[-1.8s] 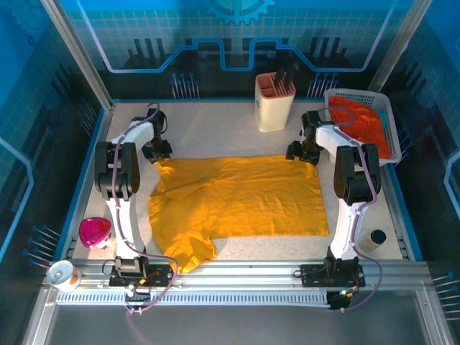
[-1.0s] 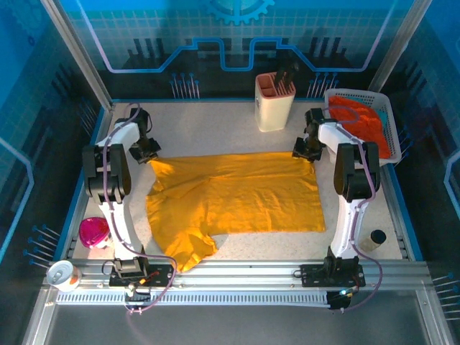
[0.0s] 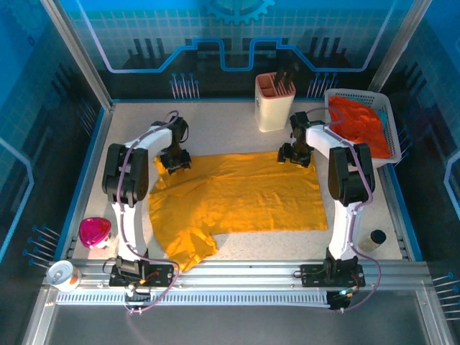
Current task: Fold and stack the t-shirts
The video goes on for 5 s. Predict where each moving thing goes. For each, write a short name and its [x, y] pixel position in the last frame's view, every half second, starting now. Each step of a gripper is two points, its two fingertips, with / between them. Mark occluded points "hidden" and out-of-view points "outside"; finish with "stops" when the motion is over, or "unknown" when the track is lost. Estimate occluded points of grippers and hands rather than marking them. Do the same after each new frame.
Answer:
yellow-orange t-shirt: [229, 199] [229, 186] [229, 178] [229, 178] [229, 178] [228, 178] [230, 174] [232, 167] [232, 163] stops
robot's left gripper: [176, 174]/[184, 171] [176, 151]/[183, 149] [168, 163]/[181, 159] [171, 236]/[183, 230] [176, 248]/[186, 242] [177, 245]/[178, 245] [179, 200]/[179, 200] [176, 160]/[177, 160] [178, 140]/[179, 139] [168, 139]/[183, 135] [165, 161]/[184, 156]
robot's right gripper: [282, 163]/[296, 166] [280, 143]/[294, 147] [283, 146]/[306, 153] [306, 196]/[323, 205] [308, 200]/[322, 208] [318, 205]/[318, 205] [314, 185]/[314, 185] [312, 165]/[312, 165] [310, 157]/[310, 157] [304, 150]/[314, 158] [286, 152]/[303, 159]

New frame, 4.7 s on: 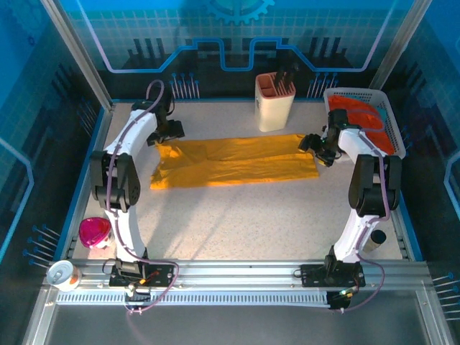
yellow-orange t-shirt: [232, 162] [232, 162] [232, 163] [224, 171] [212, 184] [212, 184] [213, 184] [215, 186] [223, 193] [228, 195] [228, 190]
robot's left gripper: [157, 142]/[177, 137] [180, 172]/[195, 169] [178, 168]/[189, 165] [184, 148]/[195, 146] [208, 148]/[220, 146] [218, 145]/[231, 145] [200, 150]/[214, 147] [187, 178]/[201, 174] [196, 141]/[209, 135] [202, 141]/[214, 136] [203, 130]/[214, 124]
robot's right gripper: [301, 150]/[317, 161] [278, 145]/[293, 150] [278, 153]/[287, 156] [256, 191]/[265, 192] [213, 218]/[223, 219] [208, 219]/[222, 222] [218, 203]/[235, 200] [222, 205]/[238, 204] [235, 211]/[254, 213] [244, 211]/[269, 211] [247, 210]/[271, 210]

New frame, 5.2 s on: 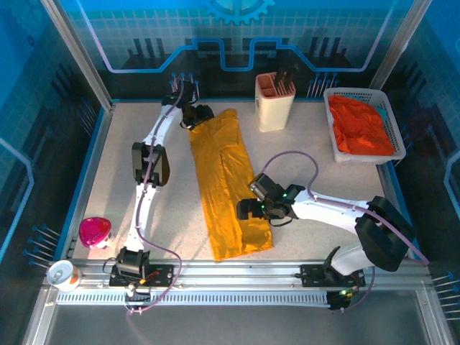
yellow-orange t-shirt: [227, 187] [227, 187] [227, 187] [227, 187] [227, 187] [227, 187] [225, 186] [223, 184] [221, 171] [221, 162] [220, 159]
robot's left gripper: [199, 125]/[210, 119] [193, 147]/[205, 141] [197, 223]/[208, 219] [201, 257]/[211, 253] [209, 260]/[217, 257] [213, 257]/[221, 254] [218, 253]/[221, 251] [205, 250]/[207, 249] [201, 217]/[202, 216] [198, 184]/[198, 184] [196, 165]/[197, 165]
robot's right gripper: [242, 213]/[266, 212] [250, 224]/[263, 223] [265, 234]/[276, 234] [270, 241]/[281, 241] [268, 243]/[277, 244] [268, 244]/[273, 245] [270, 244]/[270, 244] [265, 241]/[265, 241] [258, 207]/[258, 207] [249, 180]/[249, 180] [241, 158]/[241, 158]

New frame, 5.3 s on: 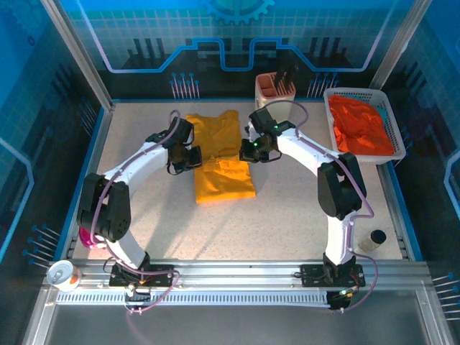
yellow-orange t-shirt: [220, 158] [219, 157] [219, 157] [219, 159] [218, 161] [219, 165] [227, 178] stops
robot's left gripper: [197, 165]/[198, 165] [197, 157]/[197, 157] [184, 149]/[198, 144] [202, 182]/[214, 176] [208, 201]/[218, 195] [202, 213]/[213, 207] [197, 226]/[208, 221] [192, 225]/[204, 219] [196, 225]/[206, 221] stops
robot's right gripper: [241, 160]/[241, 160] [239, 155]/[239, 155] [230, 147]/[246, 150] [232, 167]/[247, 174] [229, 183]/[240, 191] [230, 193]/[242, 200] [233, 213]/[251, 217] [250, 208]/[270, 210] [254, 216]/[267, 218] stops

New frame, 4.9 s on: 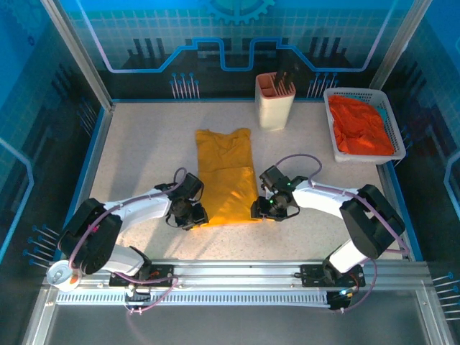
yellow-orange t-shirt: [227, 179] [227, 179] [226, 179] [225, 179] [225, 179] [226, 179] [227, 179] [228, 178] [229, 173] [229, 170] [229, 169]
robot's left gripper: [199, 226]/[205, 224] [201, 225]/[206, 224] [203, 224]/[206, 223] [206, 223]/[206, 223] [204, 225]/[205, 225] [206, 235]/[206, 235] [205, 231]/[206, 231] [208, 204]/[208, 204] [204, 184]/[204, 183] [204, 168]/[204, 168] [204, 157]/[204, 157]
robot's right gripper: [254, 217]/[266, 219] [256, 218]/[265, 218] [245, 221]/[254, 221] [248, 221]/[252, 221] [252, 218]/[252, 218] [261, 226]/[261, 226] [265, 220]/[265, 220] [263, 194]/[263, 194] [256, 170]/[256, 170] [254, 158]/[254, 158] [249, 149]/[249, 149]

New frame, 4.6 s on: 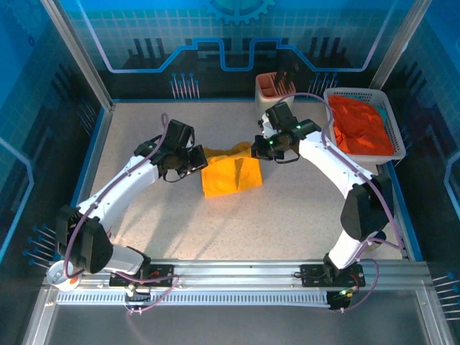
robot's left gripper: [204, 165]/[205, 165] [203, 158]/[203, 157] [201, 154]/[201, 153] [200, 149]/[200, 149] [188, 148]/[200, 142] [195, 157]/[206, 150] [222, 171]/[231, 163] [219, 183]/[228, 176] [210, 182]/[219, 174] [191, 173]/[202, 166] [186, 166]/[201, 161]
robot's right gripper: [253, 156]/[253, 156] [248, 148]/[248, 148] [245, 145]/[245, 145] [242, 141]/[242, 141] [232, 134]/[250, 136] [246, 148]/[262, 154] [231, 153]/[242, 165] [231, 159]/[240, 172] [235, 158]/[242, 171] [243, 152]/[251, 166] [249, 154]/[261, 165]

